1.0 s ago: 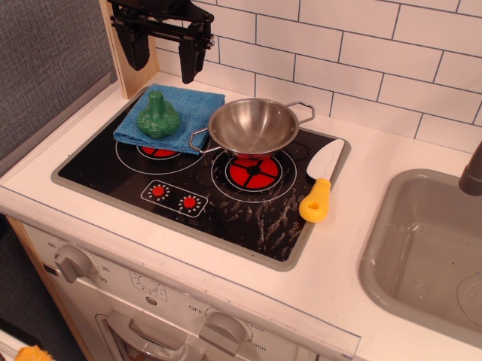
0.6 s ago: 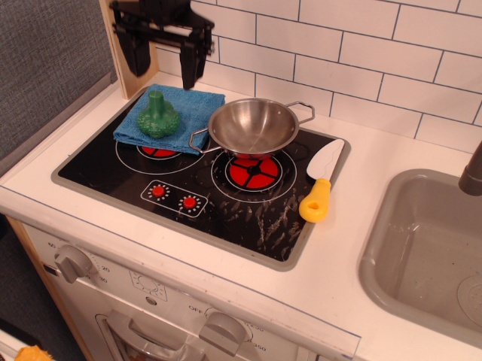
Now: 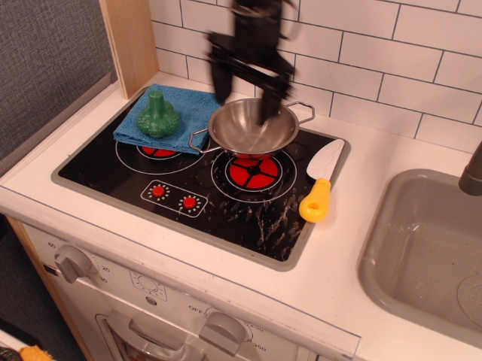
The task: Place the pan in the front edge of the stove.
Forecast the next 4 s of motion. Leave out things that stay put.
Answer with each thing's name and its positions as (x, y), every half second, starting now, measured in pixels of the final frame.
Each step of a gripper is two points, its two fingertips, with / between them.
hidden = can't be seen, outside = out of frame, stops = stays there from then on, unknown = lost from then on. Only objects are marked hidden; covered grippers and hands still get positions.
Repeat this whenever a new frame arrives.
steel pan with two handles: (253, 128) (254, 128) (257, 126) (249, 141) (235, 169) (224, 193) (229, 201) (237, 205) (240, 207)
black robot gripper: (221, 103)/(264, 123) (264, 135)/(301, 159) (276, 144)/(295, 160) (267, 153)/(279, 167) (251, 175)/(263, 189) (239, 194)/(253, 210) (245, 207)/(266, 224) (225, 149)/(269, 176) (220, 111)/(273, 137)

